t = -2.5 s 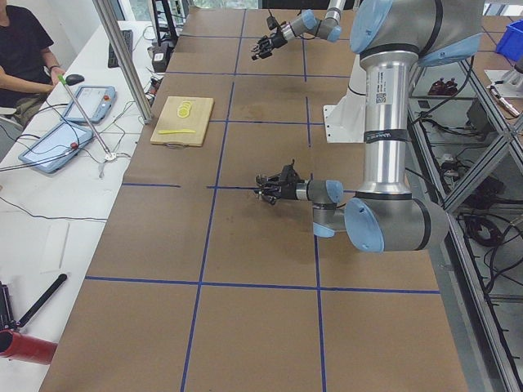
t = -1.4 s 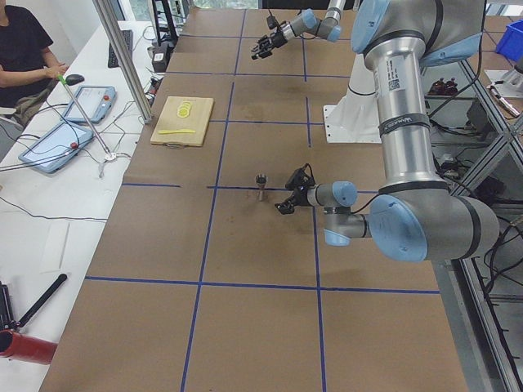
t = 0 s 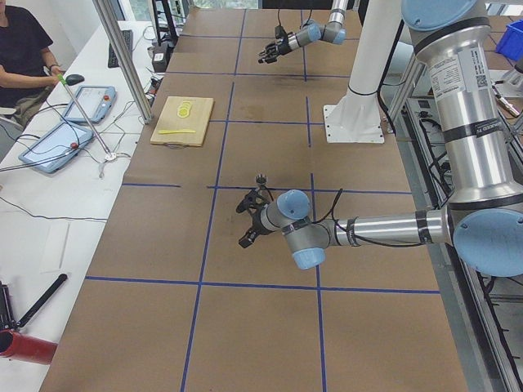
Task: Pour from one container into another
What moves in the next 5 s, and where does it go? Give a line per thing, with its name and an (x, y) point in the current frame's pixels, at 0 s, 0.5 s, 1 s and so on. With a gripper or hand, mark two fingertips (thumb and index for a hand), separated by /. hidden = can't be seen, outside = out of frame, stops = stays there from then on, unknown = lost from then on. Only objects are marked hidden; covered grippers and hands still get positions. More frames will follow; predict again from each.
small clear glass cup: (263, 56) (266, 62) (266, 64) (268, 65) stops
person's left hand (as seen in image): (54, 77)/(60, 79) (56, 72)/(63, 74) (54, 65)/(63, 69) (53, 71)/(61, 75) (53, 75)/(60, 77) (54, 69)/(62, 74) (54, 63)/(64, 70) (54, 65)/(63, 70) (54, 67)/(63, 71) stops
robot's left gripper: (242, 241)/(257, 224) (237, 244)/(251, 225) (235, 240)/(249, 221) stops
robot's right gripper: (257, 62)/(257, 57) (260, 68)/(260, 63) (261, 70)/(261, 65) (263, 72)/(263, 67) (265, 74)/(265, 68) (266, 74)/(265, 69) (266, 74)/(266, 69) (266, 74)/(266, 68) (268, 75)/(267, 66) (270, 74)/(269, 65) (276, 68)/(274, 61)

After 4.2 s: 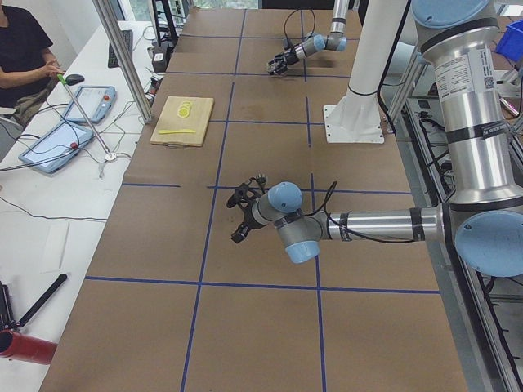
person's left hand (as seen in image): (54, 68)/(63, 72) (53, 69)/(62, 73) (53, 70)/(60, 75) (52, 71)/(60, 76) outside outside outside (44, 98)/(49, 103) (54, 89)/(62, 96) (57, 85)/(67, 93) (58, 84)/(67, 92)
person's right hand (as seen in image): (56, 65)/(62, 71) (55, 69)/(59, 76) (54, 74)/(56, 81) (56, 75)/(57, 82) (60, 72)/(63, 78) (65, 69)/(68, 73) outside outside (61, 74)/(63, 79) stops
robot's left gripper: (234, 237)/(248, 218) (235, 238)/(249, 219) (235, 239)/(249, 219) (238, 244)/(251, 225) (240, 255)/(253, 235) (248, 257)/(259, 234) (243, 252)/(255, 230) (215, 270)/(230, 247) (229, 272)/(240, 245) (230, 269)/(241, 241) (222, 267)/(235, 240)
robot's right gripper: (268, 74)/(267, 66) (272, 73)/(270, 65) (278, 66)/(276, 58) (284, 60)/(281, 53) (278, 50)/(275, 43) (274, 37)/(271, 31) (264, 22)/(260, 14) (264, 15)/(260, 9) (267, 14)/(264, 9) (266, 12)/(263, 7) (267, 9)/(264, 3)

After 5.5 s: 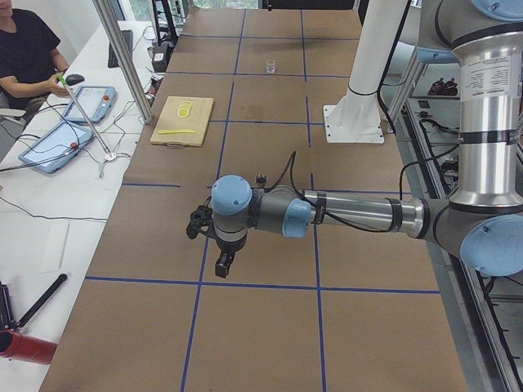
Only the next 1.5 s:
robot's left gripper: (225, 272)/(237, 245) (225, 278)/(235, 251) (231, 282)/(242, 255) (231, 277)/(242, 250)

